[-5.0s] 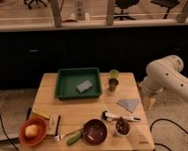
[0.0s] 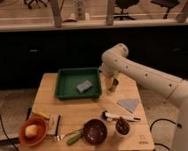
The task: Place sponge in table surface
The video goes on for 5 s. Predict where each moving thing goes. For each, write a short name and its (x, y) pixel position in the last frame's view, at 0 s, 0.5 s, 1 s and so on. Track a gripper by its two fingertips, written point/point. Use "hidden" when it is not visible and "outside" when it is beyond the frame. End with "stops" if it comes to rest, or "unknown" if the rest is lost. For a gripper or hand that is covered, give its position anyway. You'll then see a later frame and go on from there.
robot gripper: (108, 89)/(107, 83) (106, 90)/(105, 83) (105, 90)/(104, 83) (103, 90)/(102, 83) (102, 90)/(100, 83) (100, 91)/(99, 84) (99, 91)/(97, 84) (97, 91)/(96, 84) (96, 91)/(94, 84) (95, 92)/(92, 84) (93, 92)/(91, 84)

